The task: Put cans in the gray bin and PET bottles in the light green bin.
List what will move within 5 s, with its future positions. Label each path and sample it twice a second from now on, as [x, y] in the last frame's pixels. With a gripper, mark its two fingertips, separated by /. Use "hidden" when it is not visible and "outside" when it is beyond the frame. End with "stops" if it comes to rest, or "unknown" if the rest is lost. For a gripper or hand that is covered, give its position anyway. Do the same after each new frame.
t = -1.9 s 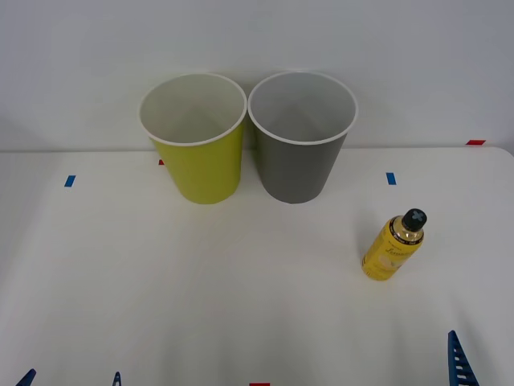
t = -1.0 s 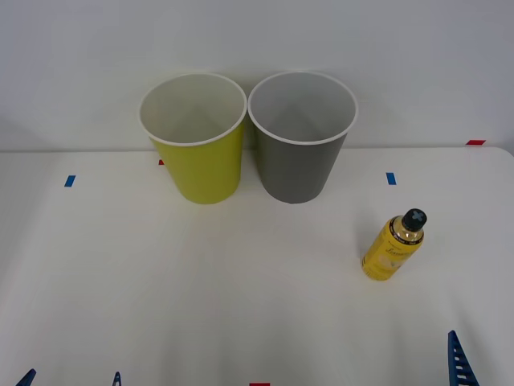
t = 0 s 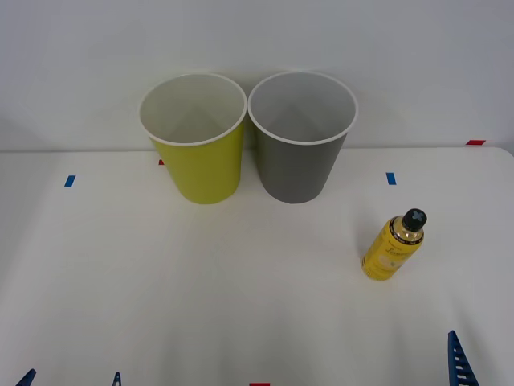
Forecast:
yellow PET bottle with black cap: [394, 246] [394, 246] [394, 246] [394, 246] [394, 246] [394, 246] [394, 246] [394, 246] [395, 246] [399, 243] [400, 235]
robot's right gripper: [456, 335]/outside [456, 335]/outside [456, 335]/outside [449, 336]/outside [428, 325]/[501, 323] [387, 301]/[449, 293] [372, 274]/[430, 266] [369, 249]/[425, 243] [368, 228]/[422, 223] [389, 225]/[403, 224] [394, 229]/[404, 228]

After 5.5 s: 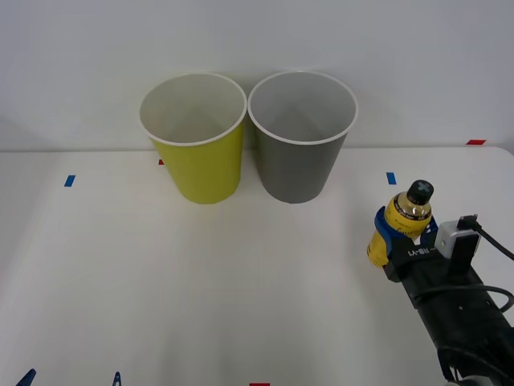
yellow PET bottle with black cap: [400, 225] [399, 187] [411, 149] [379, 108] [346, 67] [303, 39] [244, 27] [204, 22] [184, 27] [175, 36] [187, 81]
robot's right gripper: [389, 204]/[398, 203] [385, 167]/[395, 165] [397, 128]/[408, 128] [378, 85]/[389, 86] [349, 41]/[361, 43] [292, 6]/[304, 7] outside outside [153, 2]/[164, 0] outside [126, 4]/outside

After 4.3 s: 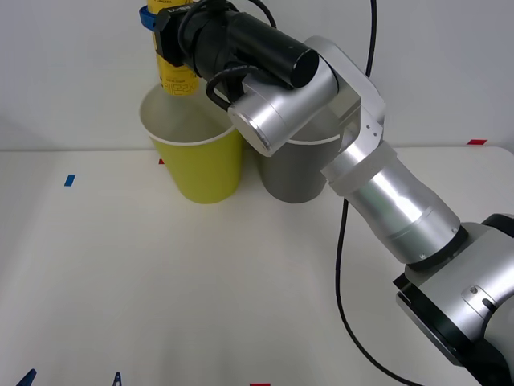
yellow PET bottle with black cap: [171, 30] [182, 52] [197, 139] [202, 140] [207, 140] stops
robot's right gripper: [148, 2]/outside [135, 2]/outside outside outside outside [274, 7]/outside [363, 66]/[433, 55] [411, 123]/[483, 112] [424, 171]/[488, 159] [446, 238]/[507, 228] [463, 292]/outside

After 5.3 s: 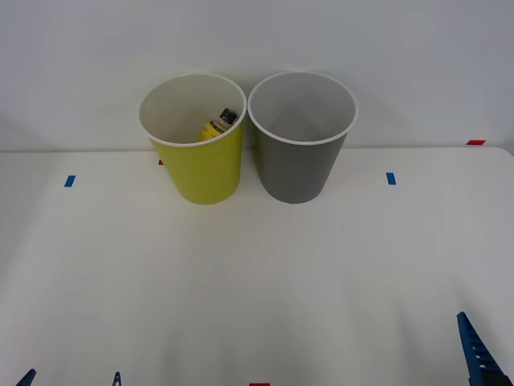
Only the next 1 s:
robot's right gripper: [465, 318]/outside [464, 342]/outside [463, 346]/outside

